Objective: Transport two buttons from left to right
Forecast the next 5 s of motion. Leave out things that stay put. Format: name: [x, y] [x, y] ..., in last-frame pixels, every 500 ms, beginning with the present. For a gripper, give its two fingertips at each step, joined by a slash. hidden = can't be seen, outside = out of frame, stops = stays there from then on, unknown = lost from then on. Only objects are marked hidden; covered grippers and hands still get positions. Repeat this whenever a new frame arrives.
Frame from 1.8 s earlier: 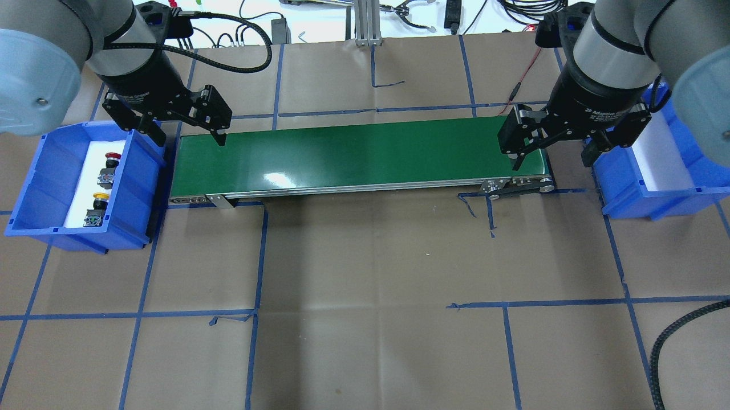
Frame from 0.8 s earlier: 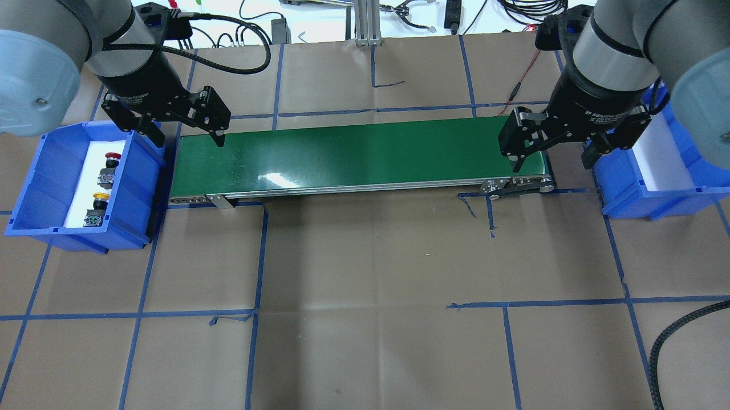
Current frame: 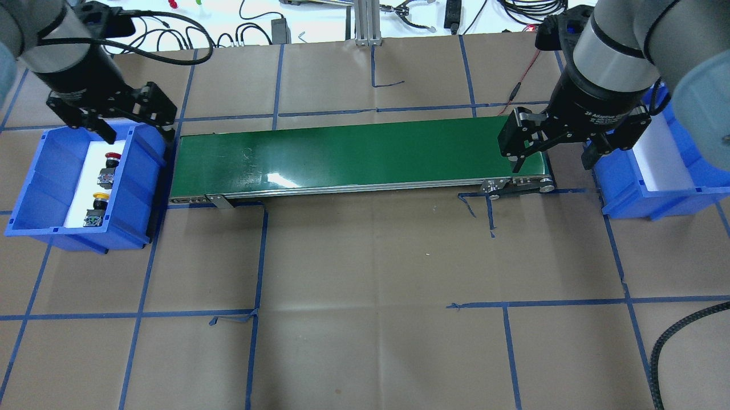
yellow-capped push button: [97, 210] [97, 210] [97, 210] [97, 210] [97, 210] [97, 210] [97, 210] [97, 210] [89, 203] [71, 187] [53, 172]
robot's left gripper: [69, 140]/[122, 137] outside/[41, 153] outside/[40, 166] [37, 179]/[79, 179] [66, 197]/[105, 196] [76, 207]/[115, 207] [76, 212]/[114, 211] [78, 218]/[113, 216] [87, 216]/[104, 215] [68, 198]/[86, 197] [18, 162]/[37, 161]

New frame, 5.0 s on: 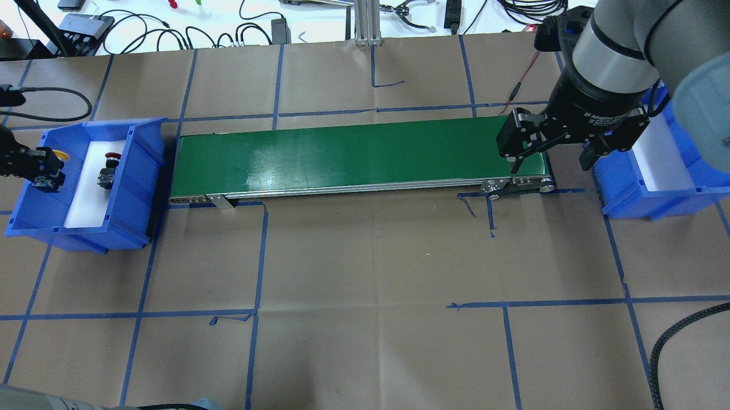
yellow-capped push button: [51, 171] [93, 138] [142, 118] [196, 130] [212, 149] [217, 152] [225, 155] [236, 155] [246, 155] [256, 153] [263, 153]
robot's left gripper: [16, 159]/[36, 158] [57, 126]/[78, 126] [142, 126]/[163, 125] [192, 137]/[211, 137] [206, 160]/[224, 160] [210, 160]/[227, 159] [204, 157]/[232, 156] [173, 128]/[218, 126] [140, 100]/[191, 98] [65, 107]/[115, 105] [10, 117]/[59, 116]

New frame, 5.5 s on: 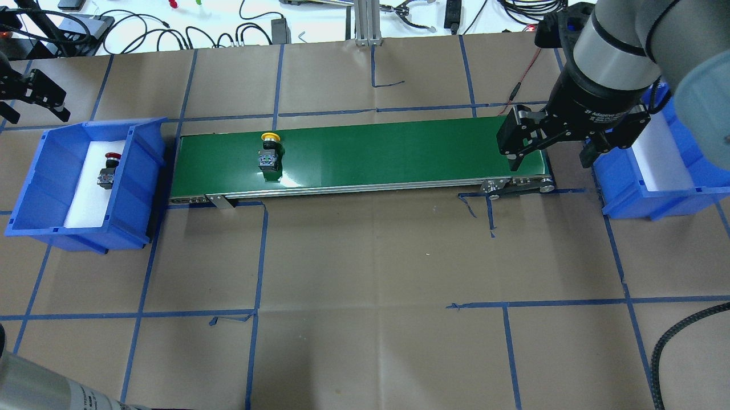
yellow-capped push button: [269, 153] [284, 152] [296, 150] [305, 150] [314, 149] [325, 149] [336, 148] [345, 147] [354, 146] [364, 146] [376, 145]
red-capped push button: [109, 170] [109, 170] [109, 170] [109, 170] [109, 170] [109, 170] [102, 162] [84, 142] [66, 123] [94, 108] [163, 124]
robot's left gripper: [36, 122]/[80, 119] [62, 135]/[102, 133] [80, 153]/[118, 151] [84, 158]/[122, 156] [91, 163]/[128, 161] [95, 168]/[130, 165] [104, 167]/[120, 166] [76, 152]/[93, 151] [46, 118]/[65, 117] [102, 102]/[122, 101] [172, 119]/[192, 118]
robot's right gripper: [514, 165]/[579, 163] [513, 167]/[579, 165] [513, 166]/[579, 164] [508, 157]/[571, 155] [491, 134]/[548, 134] [481, 126]/[535, 129] [478, 127]/[531, 131] [472, 128]/[522, 131] stops

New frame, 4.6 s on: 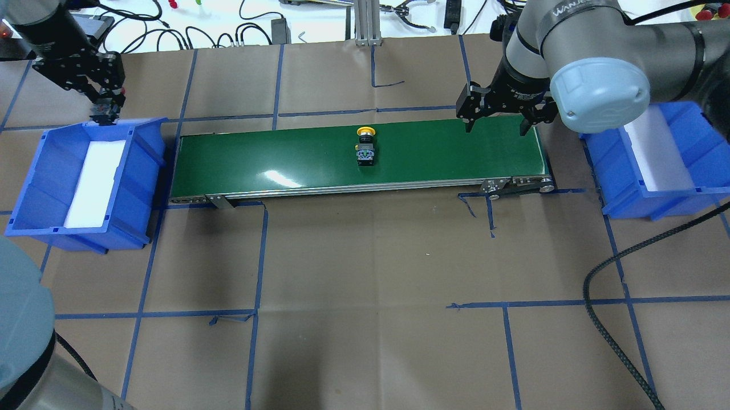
yellow-capped push button: [366, 146] [379, 145] [390, 144] [400, 143] [410, 142] [422, 142] [431, 141] [439, 141] [450, 140] [459, 139] [466, 135]
red-capped push button: [107, 106] [180, 129] [197, 150] [200, 156] [204, 158] [215, 159] [224, 158] [233, 158] [244, 157] [252, 156] [265, 156]
robot's left gripper: [121, 103]/[142, 102] [178, 126]/[198, 124] [192, 148]/[209, 148] [194, 154]/[212, 154] [185, 152]/[215, 151] [166, 128]/[209, 127] [150, 110]/[199, 106] [148, 113]/[204, 107] [154, 120]/[211, 113] [159, 129]/[215, 123] [158, 130]/[215, 122]
robot's right gripper: [470, 128]/[519, 131] [468, 125]/[517, 128] [466, 123]/[513, 126] [465, 123]/[512, 126] [465, 116]/[512, 120] [450, 133]/[494, 139] [444, 130]/[486, 135] [441, 122]/[482, 128] [440, 133]/[480, 137] [444, 140]/[482, 143] [455, 147]/[473, 148]

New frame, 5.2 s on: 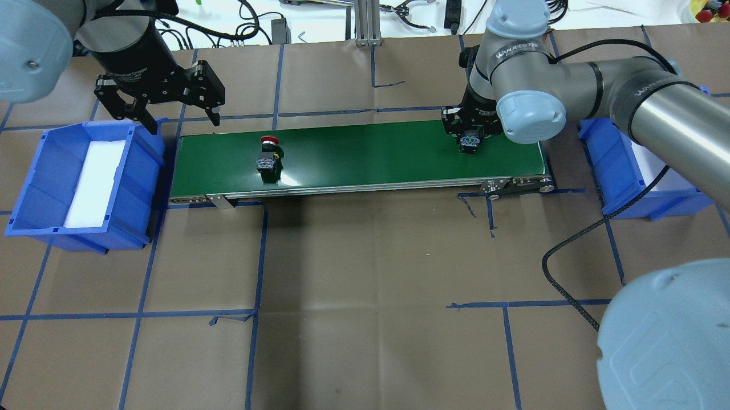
yellow-capped push button: [469, 133] [519, 100] [641, 84] [694, 100] [680, 125] [656, 149] [659, 160] [654, 171] stops
red-capped push button: [269, 156] [279, 155] [288, 155] [297, 154] [307, 153] [317, 153] [325, 151] [334, 150] [343, 150] [353, 149] [362, 148]
robot's right gripper: [459, 140]/[478, 141] [504, 105]/[525, 104] [634, 88]/[656, 84] [684, 111]/[703, 107] [665, 143]/[684, 138] [644, 159]/[661, 154] [648, 169]/[665, 165] [643, 180]/[660, 176] [639, 177]/[671, 170] [652, 151]/[692, 141] [660, 77]/[709, 59]

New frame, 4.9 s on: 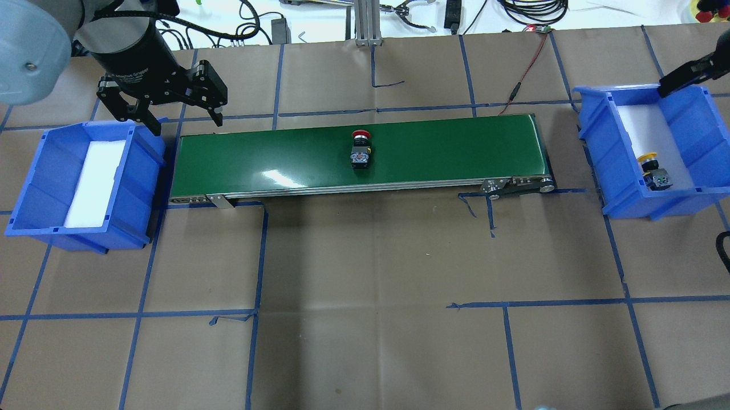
red-capped push button: [360, 148] [368, 148] [379, 148] [387, 147] [396, 146] [405, 146] [414, 146] [421, 145] [430, 145] [441, 144] [449, 143]
robot's right gripper: [662, 93]/[709, 77] [606, 69]/[658, 64] [506, 85]/[558, 88] [493, 98]/[544, 101] [489, 106]/[538, 109] [475, 113]/[522, 115] [454, 125]/[498, 130] [432, 125]/[474, 129] [429, 127]/[470, 132] [429, 135]/[469, 140] [432, 142]/[472, 146]

